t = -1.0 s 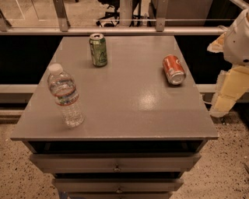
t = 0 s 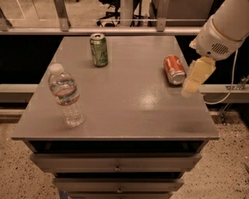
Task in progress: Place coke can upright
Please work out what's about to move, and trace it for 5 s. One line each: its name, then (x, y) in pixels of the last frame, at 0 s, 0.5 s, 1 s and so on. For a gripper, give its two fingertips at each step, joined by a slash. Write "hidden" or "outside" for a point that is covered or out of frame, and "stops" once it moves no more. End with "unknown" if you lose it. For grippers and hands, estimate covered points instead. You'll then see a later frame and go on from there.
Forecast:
red coke can: (174, 70) (174, 70) (174, 70) (174, 70) (174, 70) (174, 70) (174, 70) (175, 69) (176, 68) (172, 59) (166, 51)
robot gripper: (186, 94)/(191, 45) (173, 80)/(188, 42) (165, 67)/(188, 41) (157, 63)/(188, 44) (149, 59)/(188, 47) (142, 66)/(185, 55) (142, 71)/(184, 59) (151, 69)/(182, 59) (160, 66)/(179, 59) (156, 55)/(172, 49) (151, 44)/(165, 40)

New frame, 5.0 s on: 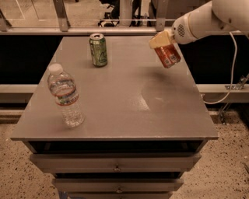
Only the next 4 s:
red coke can: (166, 51) (159, 47) (146, 48) (144, 53) (146, 60) (148, 63) stops
robot gripper: (151, 44)/(165, 40) (147, 40)/(158, 33) (137, 44)/(146, 32) (136, 51)/(145, 37) (138, 61)/(146, 44) (141, 62)/(149, 47) (142, 65)/(151, 49) (158, 74)/(166, 48) (182, 77)/(191, 45)

